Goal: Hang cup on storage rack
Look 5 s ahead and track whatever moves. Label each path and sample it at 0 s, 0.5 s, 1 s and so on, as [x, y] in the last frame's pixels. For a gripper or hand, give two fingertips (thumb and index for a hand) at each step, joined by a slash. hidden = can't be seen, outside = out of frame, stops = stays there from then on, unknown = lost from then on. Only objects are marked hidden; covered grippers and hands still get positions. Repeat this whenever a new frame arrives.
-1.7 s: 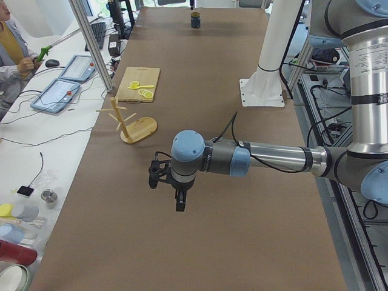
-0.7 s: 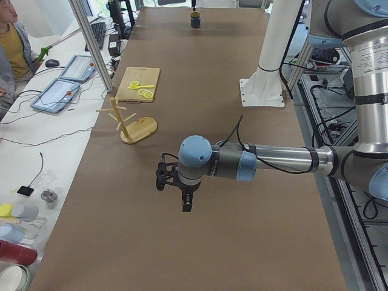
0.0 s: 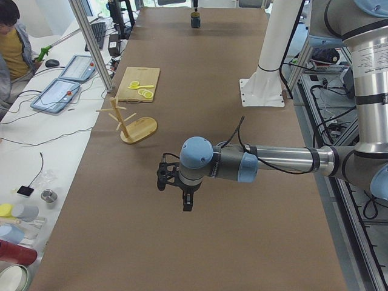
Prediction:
dark teal mug with yellow interior: [195, 20] [195, 20] [195, 20] [195, 20] [195, 20] [195, 20] [194, 20] [188, 21] [184, 30] [182, 44] [183, 59]
human hand on the left: outside outside [16, 87]/[20, 92] [23, 75]/[27, 80] [31, 63]/[35, 68] [40, 59]/[45, 62] [50, 64]/[57, 63] [53, 65]/[59, 63] stops
robot's left gripper: [186, 206]/[187, 183] [186, 206]/[187, 183] [186, 201]/[187, 178] [186, 198]/[187, 176] [185, 197]/[187, 175] [185, 196]/[187, 173] [185, 195]/[187, 173] [185, 193]/[187, 171] stops
robot's right gripper: [197, 14]/[197, 9] [198, 13]/[198, 9] [199, 14]/[199, 10] [199, 15]/[199, 10] [196, 17]/[197, 13] [196, 18]/[197, 15] [195, 18]/[196, 16] [189, 17]/[189, 17] [183, 24]/[183, 24] [178, 38]/[178, 37] [180, 56]/[180, 56]

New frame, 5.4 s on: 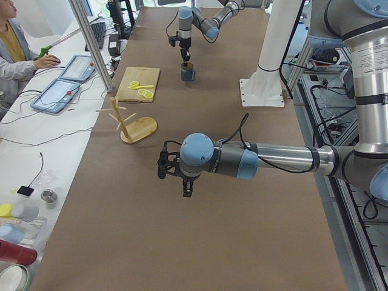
dark teal mug with yellow interior: [187, 72] [191, 81] [192, 84] [192, 86] [192, 87] [192, 87] [192, 87] hidden hidden hidden hidden
robot's left gripper: [186, 190]/[188, 168] [186, 190]/[188, 168] [186, 190]/[188, 168] [186, 190]/[188, 168] [186, 188]/[188, 165] [181, 163]/[185, 142] [172, 127]/[180, 110] [172, 101]/[183, 90] [181, 99]/[193, 89] [190, 97]/[201, 89] [194, 95]/[205, 88]
robot's right gripper: [184, 67]/[184, 67] [188, 76]/[188, 76] [190, 78]/[190, 78] [191, 80]/[191, 80] [191, 80]/[190, 76] [185, 57]/[185, 52] [183, 40]/[183, 36] [184, 36]/[183, 31] [182, 33]/[181, 27] stops

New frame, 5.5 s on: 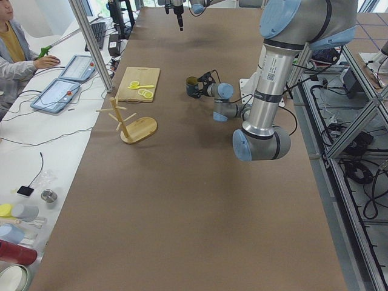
dark teal mug with yellow interior: [192, 87] [192, 87] [192, 84] [185, 78] [177, 72] [165, 71] [149, 76] [138, 78] [130, 80] [124, 81] [121, 84]
robot's left gripper: [194, 94]/[203, 87] [195, 92]/[199, 89] [195, 90]/[198, 88] [195, 82]/[198, 80] [187, 76]/[189, 73] [171, 78]/[172, 74] [157, 81]/[157, 77] [148, 80]/[147, 77] [138, 82]/[136, 79] [133, 82]/[130, 80] [131, 86]/[128, 84]

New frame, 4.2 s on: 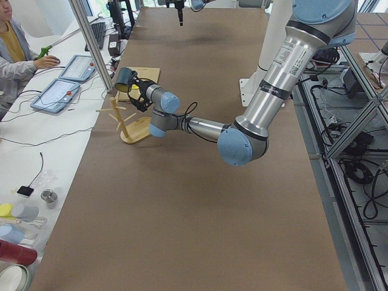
dark teal mug with yellow interior: [125, 80] [123, 82] [120, 85] [120, 88] [120, 92] [121, 93] [121, 95] stops
robot's left gripper: [135, 81]/[132, 79] [132, 84]/[129, 82] [129, 88]/[126, 86] [129, 91]/[126, 89] [129, 95]/[126, 94] [130, 97]/[127, 96] [131, 99]/[128, 97] [133, 100]/[126, 97] [140, 102]/[128, 94] [146, 106]/[138, 94] [148, 116]/[149, 99]
robot's right gripper: [182, 27]/[181, 22] [182, 27]/[181, 22] [182, 27]/[181, 22] [182, 27]/[181, 22] [182, 27]/[181, 22] [182, 26]/[182, 21] [183, 26]/[182, 21] [183, 26]/[182, 21] [182, 26]/[182, 21] [181, 21]/[180, 17] [180, 17]/[180, 12]

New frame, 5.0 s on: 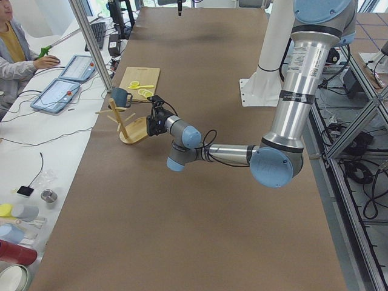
robot's left gripper: [149, 115]/[148, 98] [135, 125]/[142, 107] [113, 144]/[122, 126] [106, 158]/[115, 142] [128, 166]/[135, 148] [149, 175]/[154, 155] [160, 187]/[165, 167] [166, 197]/[171, 177] [173, 208]/[178, 188] [177, 212]/[181, 192] [176, 211]/[181, 191]
robot's right gripper: [180, 17]/[180, 13] [179, 14]/[179, 9] [180, 12]/[180, 7] [181, 12]/[181, 6] [182, 12]/[182, 7] [183, 13]/[183, 7] [184, 13]/[184, 8] [187, 14]/[188, 9] [190, 14]/[190, 9] [192, 14]/[192, 9] [193, 13]/[193, 8]

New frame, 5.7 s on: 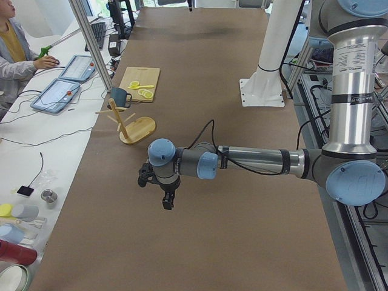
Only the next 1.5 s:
robot's left gripper: [172, 206]/[176, 186] [167, 200]/[173, 180] [167, 194]/[172, 174] [166, 193]/[172, 174]

